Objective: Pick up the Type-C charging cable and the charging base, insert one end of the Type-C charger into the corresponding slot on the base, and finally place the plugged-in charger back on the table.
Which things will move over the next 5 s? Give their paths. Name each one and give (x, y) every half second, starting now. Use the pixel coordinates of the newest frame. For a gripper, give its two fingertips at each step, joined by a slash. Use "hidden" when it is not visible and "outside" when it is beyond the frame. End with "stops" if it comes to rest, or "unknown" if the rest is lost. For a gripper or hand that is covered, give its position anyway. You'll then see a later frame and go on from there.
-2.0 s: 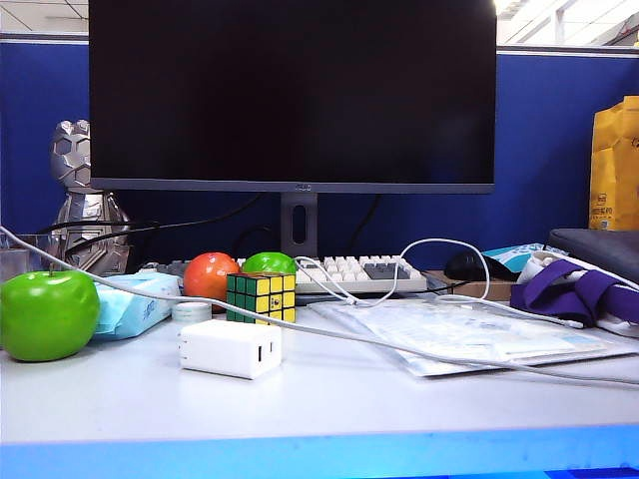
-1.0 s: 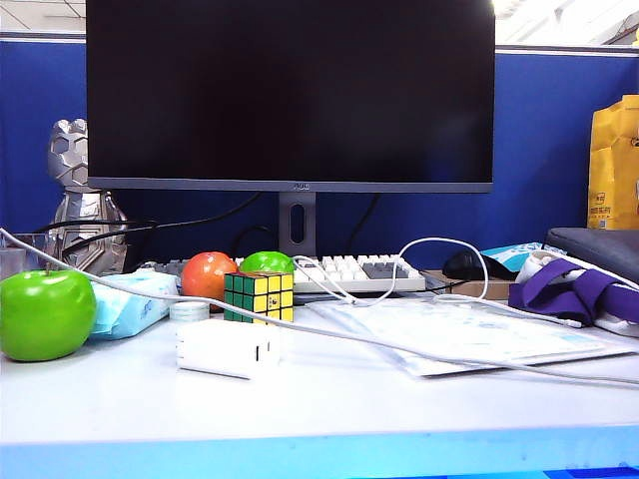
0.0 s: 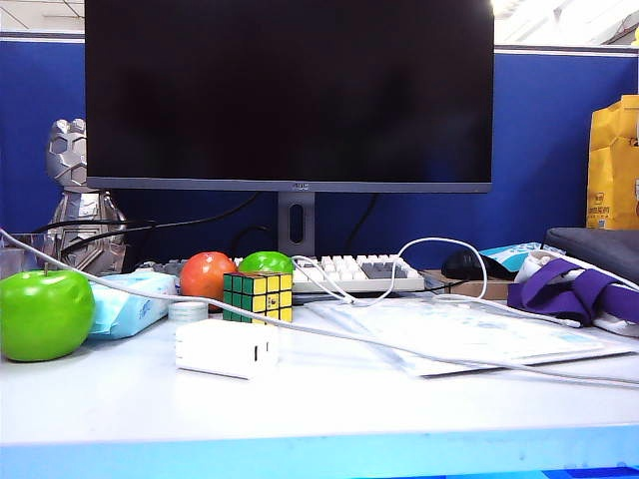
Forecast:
white charging base: (226, 348) (226, 348) (226, 348) (226, 348) (226, 348) (226, 348) (223, 349) (216, 349) (250, 251) (270, 53) hidden
robot's left gripper: outside (147, 10)/(148, 10) (230, 115)/(237, 110) (273, 197)/(259, 216) (270, 309)/(246, 347) (281, 315)/(263, 361) (279, 336)/(257, 385) (271, 346)/(259, 373) (295, 255)/(299, 268) (298, 30)/(318, 22) outside
robot's right gripper: outside outside (369, 54)/(381, 63) (375, 19)/(402, 33) outside outside outside outside outside (452, 35)/(454, 35) (380, 107)/(418, 105)

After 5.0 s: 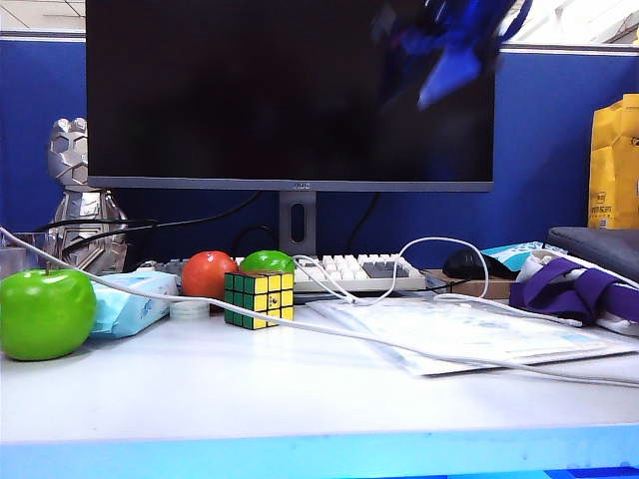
white Type-C cable: (431, 279) (431, 279) (431, 279) (431, 279) (432, 279) (427, 271) (424, 265) (438, 278) (440, 295) (439, 302) (439, 302)
robot's right gripper: (377, 111)/(416, 108) (327, 200)/(360, 195) (297, 220)/(327, 217) (298, 262)/(326, 259) (309, 272)/(319, 271) (317, 268)/(318, 268) (353, 189)/(355, 190) (407, 205)/(409, 206) (381, 196)/(410, 201) (385, 236)/(429, 246) (361, 221)/(396, 240)

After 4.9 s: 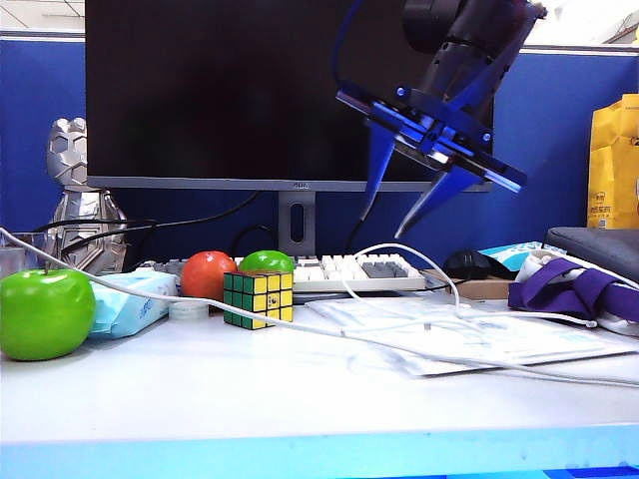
white Type-C cable: (439, 302) (439, 302) (439, 302) (439, 302) (439, 302) (440, 304) (450, 309) stops
robot's right gripper: (359, 217)/(397, 238) (357, 293)/(391, 314) (370, 311)/(399, 330) (395, 315)/(424, 333) (394, 313)/(421, 331) (387, 319)/(415, 337) (403, 328)/(404, 329) (364, 234)/(365, 235) (393, 129)/(396, 130) (373, 250)/(433, 280) (391, 290)/(442, 301)

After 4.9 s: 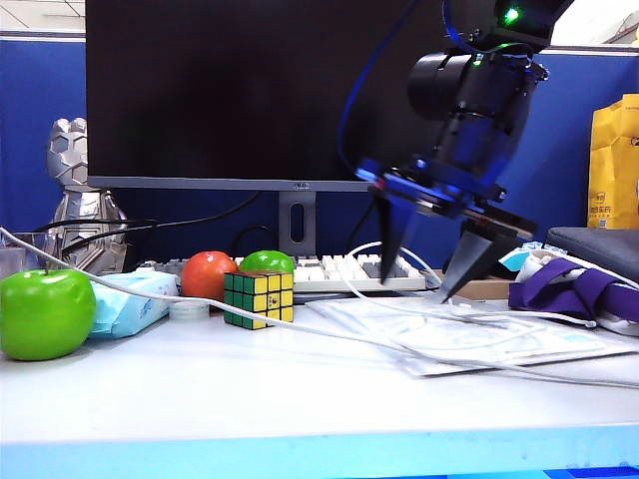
white Type-C cable: (450, 309) (450, 309) (450, 309) (449, 309) (438, 299) (391, 249) (389, 202) (440, 210) (482, 210) (484, 213) (465, 228)
robot's right gripper: (381, 284)/(438, 303) (430, 307)/(429, 290) (420, 323)/(407, 299) (414, 346)/(405, 331) (410, 333)/(410, 331) (355, 185)/(357, 185) outside outside outside stops

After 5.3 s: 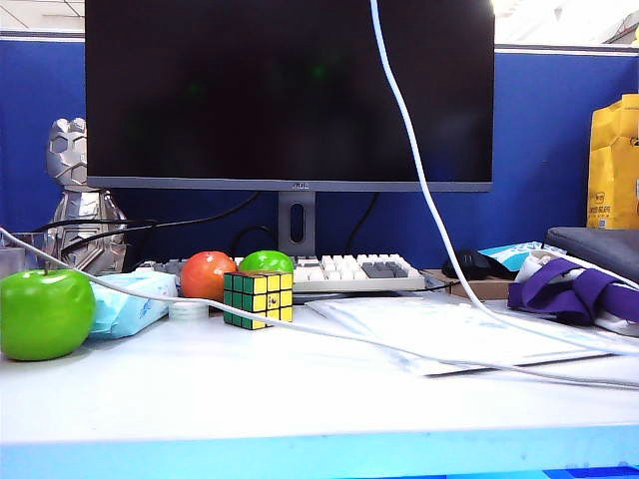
white Type-C cable: (453, 237) (448, 239) (448, 239) (448, 239) (448, 239) (447, 240) (443, 243) (438, 249) (434, 256) (429, 261) (421, 262)

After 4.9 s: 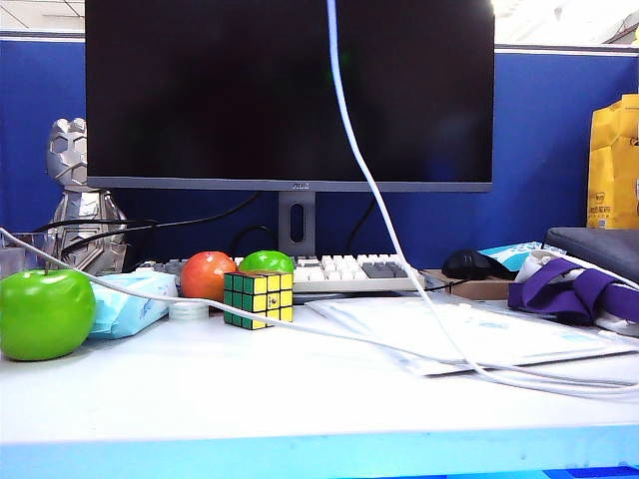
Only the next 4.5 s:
white charging base: hidden hidden hidden hidden hidden (305, 164) (300, 283) (295, 319) (295, 324) (295, 324)
white Type-C cable: (421, 262) (419, 260) (414, 257) (393, 277) (362, 274) (404, 304) (415, 337) (423, 339) stops
robot's left gripper: outside outside outside outside outside (338, 169)/(363, 151) (327, 273)/(355, 267) (326, 183)/(362, 171) outside outside
robot's right gripper: outside outside outside outside outside outside outside outside outside (623, 5)/(624, 6)

